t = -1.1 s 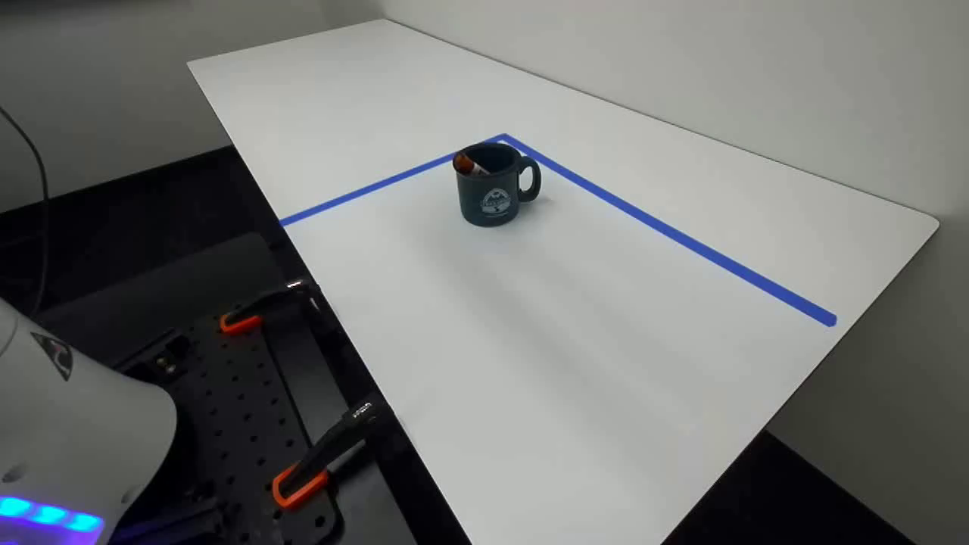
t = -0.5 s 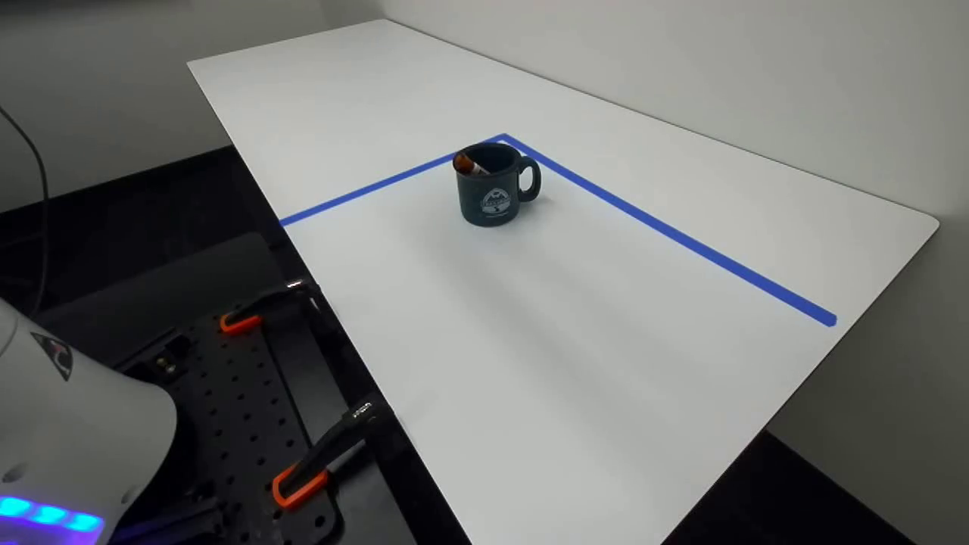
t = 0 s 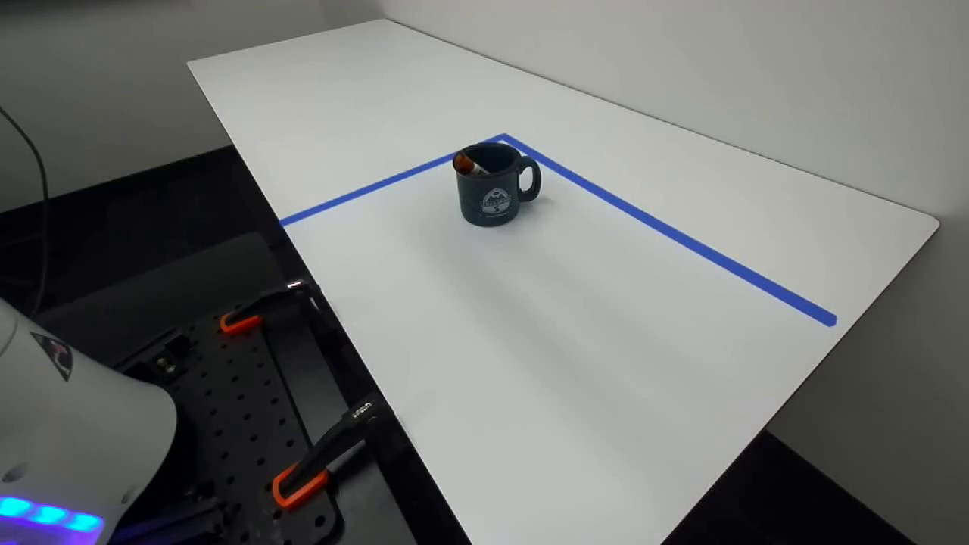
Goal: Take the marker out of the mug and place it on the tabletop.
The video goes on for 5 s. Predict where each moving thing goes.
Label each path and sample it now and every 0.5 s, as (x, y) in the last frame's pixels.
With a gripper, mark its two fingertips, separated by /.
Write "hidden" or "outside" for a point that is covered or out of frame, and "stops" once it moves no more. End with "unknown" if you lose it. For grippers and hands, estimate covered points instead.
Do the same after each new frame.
orange-capped marker: (491, 182) (491, 182) (491, 182) (491, 182) (491, 182) (491, 182) (491, 182) (491, 182) (491, 182) (492, 173) (498, 131)
black robot gripper: outside outside (434, 39)/(486, 56) (442, 66)/(489, 86) (454, 111)/(494, 135) (462, 129)/(495, 151) (470, 147)/(497, 167) (478, 163)/(497, 181) (481, 171)/(493, 183) (484, 169)/(490, 177) (491, 129)/(498, 138)

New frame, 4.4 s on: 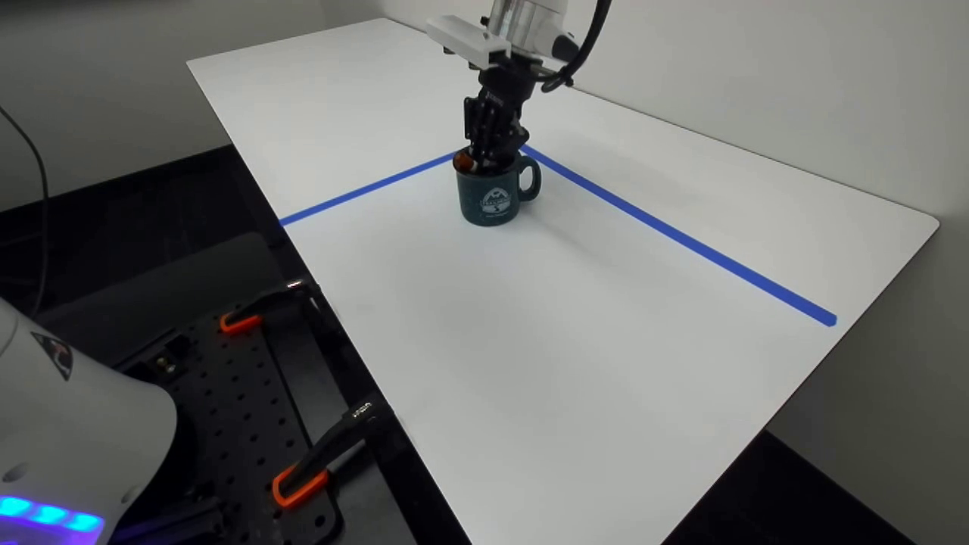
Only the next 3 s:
orange-capped marker: (491, 182) (497, 140) (503, 98) (519, 144) (536, 204) (540, 222) (539, 237)
black robot gripper: (483, 177)/(489, 185) (489, 137)/(496, 146) (496, 98)/(503, 107) (511, 143)/(518, 154) (528, 202)/(535, 214) (532, 219)/(540, 233) (524, 213)/(552, 246)

